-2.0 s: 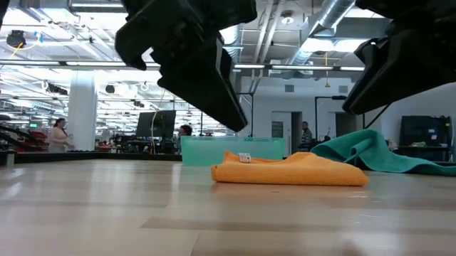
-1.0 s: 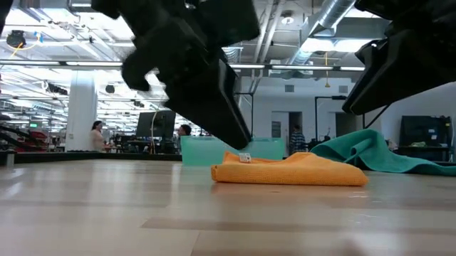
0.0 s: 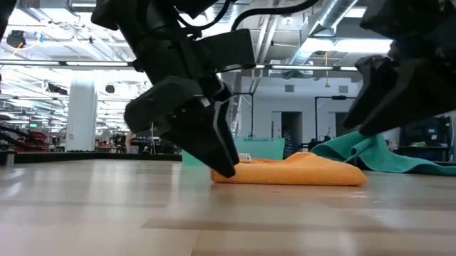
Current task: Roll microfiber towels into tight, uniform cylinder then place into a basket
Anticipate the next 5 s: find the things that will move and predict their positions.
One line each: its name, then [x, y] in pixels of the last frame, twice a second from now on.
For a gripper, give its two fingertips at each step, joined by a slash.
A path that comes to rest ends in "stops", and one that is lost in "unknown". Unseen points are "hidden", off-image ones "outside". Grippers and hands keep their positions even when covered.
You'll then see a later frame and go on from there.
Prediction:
robot's left gripper: [240, 161]/[236, 172] [240, 170]/[236, 181] [245, 182]/[242, 194] [243, 183]/[240, 195] [239, 179]/[236, 189] [238, 180]/[236, 190] [242, 179]/[240, 188] [243, 179]/[241, 188] [243, 179]/[241, 188] [238, 181]/[237, 190] [236, 185]/[234, 190]
robot's right gripper: [363, 134]/[345, 127] [361, 136]/[341, 130] [359, 172]/[338, 160] [343, 197]/[329, 184] [345, 198]/[339, 192] [372, 185]/[348, 171] [367, 189]/[342, 172] [349, 160]/[330, 147] [349, 193]/[331, 175] [344, 196]/[336, 188] [339, 193]/[338, 192]

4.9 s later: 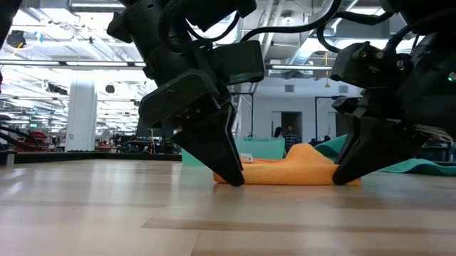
orange microfiber towel: [289, 169] [286, 166] [283, 164] [284, 161] [290, 159] [292, 162] [296, 161] [310, 165] [338, 178] [328, 177] [324, 176]
robot's left gripper: [237, 183]/[235, 190] [222, 180]/[222, 180] [201, 165]/[201, 164] [210, 151]/[210, 151] [206, 150]/[207, 149] [219, 150]/[220, 149] [204, 147]/[205, 146] [218, 151]/[218, 150] [190, 177]/[190, 177] [215, 135]/[214, 135] [246, 155]/[245, 155]
robot's right gripper: [339, 192]/[338, 191] [342, 186]/[340, 185] [349, 151]/[346, 152] [361, 164]/[358, 164] [382, 147]/[377, 148] [365, 163]/[363, 163] [424, 129]/[419, 132] [396, 163]/[393, 164] [409, 179]/[407, 180] [400, 177]/[398, 177] [393, 172]/[391, 173]

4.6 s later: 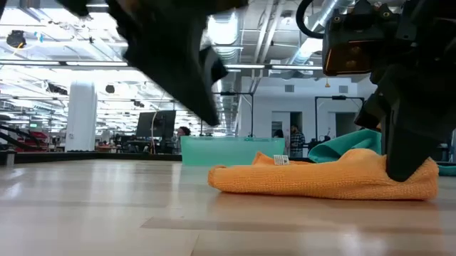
orange microfiber towel: [326, 176] [323, 176] [320, 175] [316, 175] stops
robot's left gripper: [226, 119]/[225, 118] [240, 186]/[239, 186] [242, 187]/[241, 188] [273, 157]/[272, 157] [269, 162]/[268, 162] [269, 164]/[269, 164] [270, 195]/[270, 196] [272, 179]/[271, 180] [282, 159]/[281, 159] [278, 150]/[278, 150] [268, 187]/[267, 188]
robot's right gripper: [398, 175]/[396, 176] [391, 172]/[390, 173] [391, 173]/[390, 173] [376, 169]/[375, 170] [374, 167]/[373, 168] [374, 167]/[373, 168] [372, 169]/[371, 170] stops

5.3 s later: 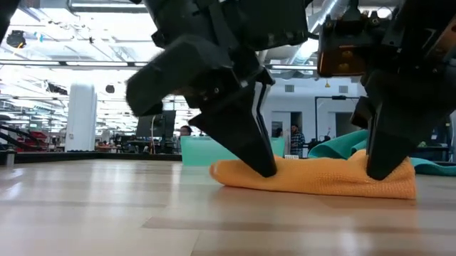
orange microfiber towel: [315, 176] [320, 176] [323, 175] [324, 172] [325, 169] [325, 168] [324, 169] [322, 174] stops
robot's left gripper: [277, 168]/[277, 169] [280, 163]/[280, 163] [275, 169]/[275, 169] [269, 174]/[269, 175] [264, 193]/[264, 194] [260, 201]/[260, 201] [261, 200]/[262, 200] [262, 200]/[262, 200] [264, 199]/[265, 199] [265, 193]/[269, 195] [243, 110]/[243, 110]
robot's right gripper: [377, 175]/[376, 176] [377, 181]/[377, 181] [378, 181]/[376, 182] [370, 179]/[367, 181] [376, 143]/[373, 146] [412, 66]/[405, 71] [422, 122]/[408, 121] [367, 172]/[362, 169] [376, 186]/[372, 184] [378, 187]/[373, 185] [383, 189]/[379, 186]

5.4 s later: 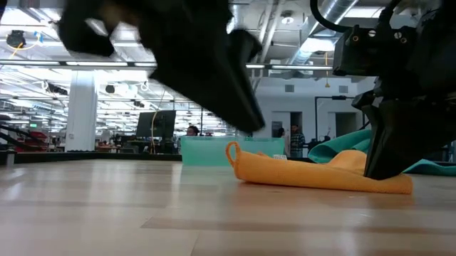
orange microfiber towel: [321, 173] [321, 174] [320, 174] [319, 175] [318, 173] [317, 171] [317, 170] [317, 170] [315, 172] [310, 173] [306, 172]
robot's left gripper: [266, 127]/[260, 130] [268, 165]/[268, 167] [250, 183]/[252, 182] [236, 192]/[240, 187] [233, 194]/[237, 190] [233, 195]/[237, 190] [233, 195]/[238, 190] [234, 195]/[238, 190] [234, 195]/[237, 190] [247, 181]/[250, 177] [245, 146]/[247, 147]
robot's right gripper: [383, 189]/[378, 186] [383, 189]/[378, 186] [388, 191]/[382, 188] [396, 194]/[376, 186] [406, 127]/[386, 121] [450, 108]/[426, 100] [421, 127]/[394, 117] [396, 156]/[370, 140] [388, 176]/[367, 161] [388, 195]/[371, 182] [379, 196]/[376, 194]

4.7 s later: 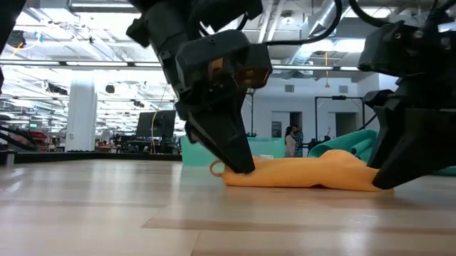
orange microfiber towel: [307, 172] [306, 171] [305, 171] [304, 171] [304, 171] [319, 169] [304, 169] [305, 168] [308, 168] [314, 169] [315, 169]
robot's left gripper: [249, 172]/[252, 170] [237, 115]/[239, 117] [239, 39]/[236, 38] [270, 146]/[267, 145] [261, 169]/[259, 170] [244, 176]/[241, 178] [260, 160]/[258, 163] [269, 187]/[269, 190] [264, 179]/[264, 180] [264, 170]/[264, 170] [273, 158]/[273, 158]
robot's right gripper: [382, 197]/[372, 189] [379, 196]/[377, 194] [380, 197]/[377, 195] [379, 197]/[376, 195] [382, 198]/[380, 196] [385, 165]/[384, 165] [363, 164]/[363, 164] [363, 162]/[362, 163] [364, 167]/[364, 168] [371, 175]/[370, 175] [372, 177]/[372, 177]

